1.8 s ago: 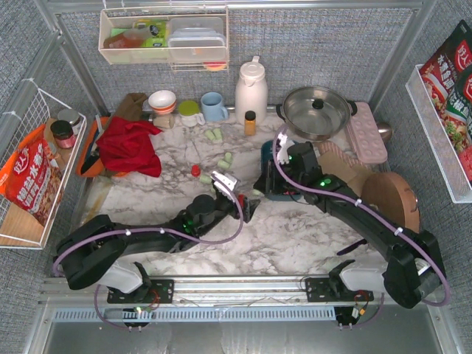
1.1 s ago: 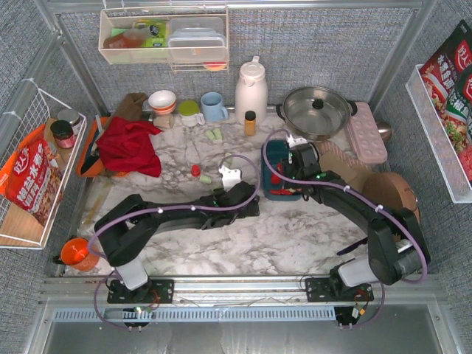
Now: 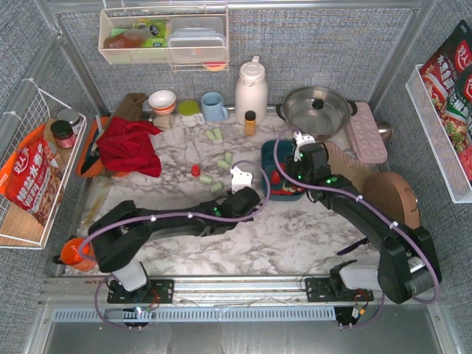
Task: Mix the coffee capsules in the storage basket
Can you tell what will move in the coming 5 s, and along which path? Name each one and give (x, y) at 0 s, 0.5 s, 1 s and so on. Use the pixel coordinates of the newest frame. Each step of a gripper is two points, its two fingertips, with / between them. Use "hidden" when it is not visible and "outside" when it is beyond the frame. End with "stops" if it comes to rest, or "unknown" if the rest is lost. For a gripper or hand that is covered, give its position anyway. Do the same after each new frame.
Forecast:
green coffee capsule: hidden (259, 195) (259, 195) (257, 195) (269, 187) hidden hidden hidden hidden hidden hidden
red coffee capsule: hidden hidden hidden hidden (241, 200) hidden hidden hidden (254, 196) hidden (267, 190)
robot's left gripper: (245, 206)/(252, 207) (254, 199)/(259, 204) (257, 193)/(262, 199) (255, 191)/(261, 198) (238, 183)/(260, 199) (230, 192)/(247, 199) (235, 201)/(245, 206) (237, 204)/(243, 207) (256, 193)/(261, 199) (260, 189)/(265, 194) (247, 182)/(266, 201)
robot's right gripper: (284, 176)/(297, 174) (262, 180)/(276, 178) (254, 188)/(265, 186) (252, 190)/(258, 188) (261, 181)/(268, 180) (276, 178)/(288, 177) (279, 178)/(294, 176) (274, 177)/(289, 175) (259, 185)/(273, 182) (257, 189)/(266, 188) (260, 187)/(266, 186)

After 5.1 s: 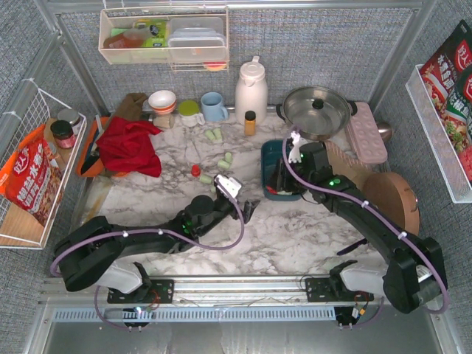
red coffee capsule: (271, 189) hidden (269, 163) (269, 163) (269, 163) hidden hidden hidden (269, 163) stops
red coffee capsule: hidden (228, 194) hidden hidden hidden (251, 189) hidden (249, 190) (282, 171) hidden hidden
robot's left gripper: (239, 183)/(259, 200) (214, 187)/(238, 195) (214, 192)/(233, 194) (227, 192)/(235, 193) (231, 193)/(239, 195) (248, 187)/(254, 192) (248, 187)/(255, 193) (234, 181)/(255, 196) (208, 182)/(232, 187) (200, 187)/(222, 191) (208, 182)/(222, 189)
robot's right gripper: (268, 182)/(275, 181) (273, 167)/(281, 166) (269, 169)/(286, 167) (275, 173)/(292, 170) (267, 175)/(283, 171) (251, 182)/(264, 179) (243, 188)/(254, 186) (247, 185)/(252, 184) (275, 158)/(283, 157) (277, 161)/(293, 159) (279, 166)/(296, 163)

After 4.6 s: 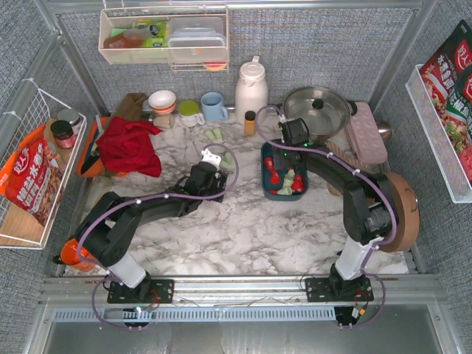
green coffee capsule: hidden hidden hidden hidden hidden (247, 183) (248, 183) hidden hidden (289, 177) (288, 178)
robot's left gripper: (203, 185)/(222, 190) (211, 184)/(222, 189) (216, 192)/(221, 195) (231, 186)/(236, 190) (246, 182)/(250, 187) (245, 182)/(250, 187) (236, 175)/(253, 192) (223, 180)/(243, 194) (203, 186)/(227, 193) (190, 191)/(214, 195) (186, 195)/(210, 197)
robot's right gripper: (279, 164)/(295, 161) (279, 166)/(295, 163) (278, 168)/(295, 165) (256, 175)/(271, 173) (242, 177)/(256, 175) (245, 178)/(250, 177) (245, 177)/(252, 176) (255, 169)/(263, 168) (277, 168)/(286, 166) (274, 164)/(282, 162) (280, 169)/(299, 167)

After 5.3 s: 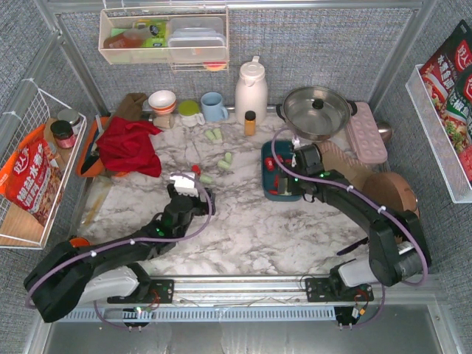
green coffee capsule: (206, 178) hidden hidden hidden hidden hidden hidden hidden (240, 185) hidden hidden
robot's left gripper: (190, 191)/(214, 193) (190, 191)/(214, 190) (188, 185)/(212, 182) (195, 178)/(213, 176) (202, 179)/(214, 180) (203, 179)/(215, 180) (231, 177)/(240, 186) (240, 178)/(247, 190) (241, 182)/(249, 195) (240, 183)/(248, 196) (220, 178)/(239, 197)
robot's right gripper: (278, 187)/(297, 186) (259, 184)/(278, 182) (265, 168)/(287, 165) (282, 166)/(305, 166) (286, 166)/(308, 168) (281, 165)/(298, 165) (260, 174)/(274, 169) (243, 192)/(253, 186) (240, 190)/(249, 185) (237, 191)/(240, 189) (267, 184)/(273, 182)

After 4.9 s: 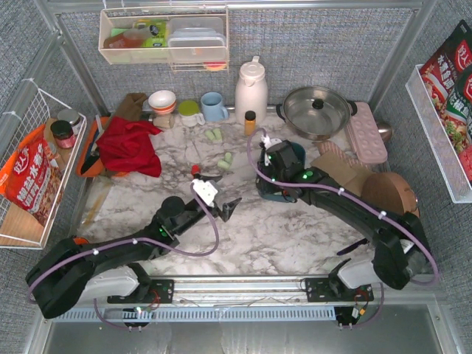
red coffee capsule: (195, 170) (195, 170) (195, 170) (195, 170) hidden hidden hidden (204, 174) (233, 183) (243, 184) (243, 186)
robot's left gripper: (222, 178)/(241, 197) (210, 182)/(231, 199) (207, 184)/(228, 200) (198, 175)/(222, 182) (184, 169)/(206, 168) (186, 172)/(201, 172) (192, 168)/(201, 169) (201, 171)/(207, 171) (236, 182)/(240, 187) (246, 181)/(250, 188) (247, 182)/(251, 189)
robot's right gripper: (260, 185)/(266, 183) (287, 177)/(293, 176) (290, 167)/(296, 167) (286, 166)/(303, 165) (282, 176)/(302, 172) (276, 177)/(295, 173) (275, 178)/(293, 174) (272, 177)/(289, 172) (257, 180)/(273, 176) (243, 185)/(258, 181) (244, 185)/(250, 183)

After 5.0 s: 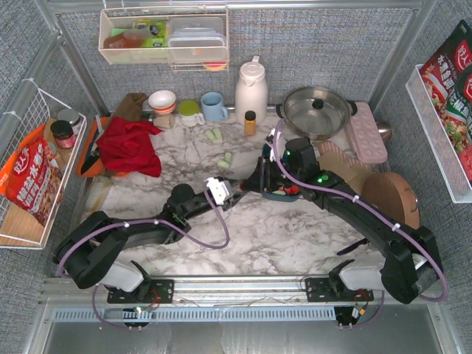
red coffee capsule: (243, 186) hidden (287, 159) (287, 159) (287, 159) (287, 159) hidden hidden hidden hidden hidden
green coffee capsule: (223, 164) (223, 164) (223, 164) hidden hidden hidden hidden hidden hidden (254, 180) (260, 176)
robot's left gripper: (246, 181)/(251, 191) (219, 170)/(239, 188) (197, 173)/(221, 179) (197, 165)/(220, 167) (215, 160)/(234, 163) (216, 164)/(230, 167) (216, 166)/(227, 168) (235, 180)/(243, 189) (251, 180)/(258, 192) (246, 175)/(259, 193) (217, 174)/(239, 188)
robot's right gripper: (244, 185)/(250, 183) (275, 160)/(286, 160) (280, 153)/(293, 155) (284, 165)/(302, 166) (287, 177)/(305, 178) (283, 177)/(301, 177) (281, 178)/(299, 178) (258, 177)/(272, 172) (248, 189)/(260, 183) (251, 187)/(254, 186) (273, 161)/(279, 161)

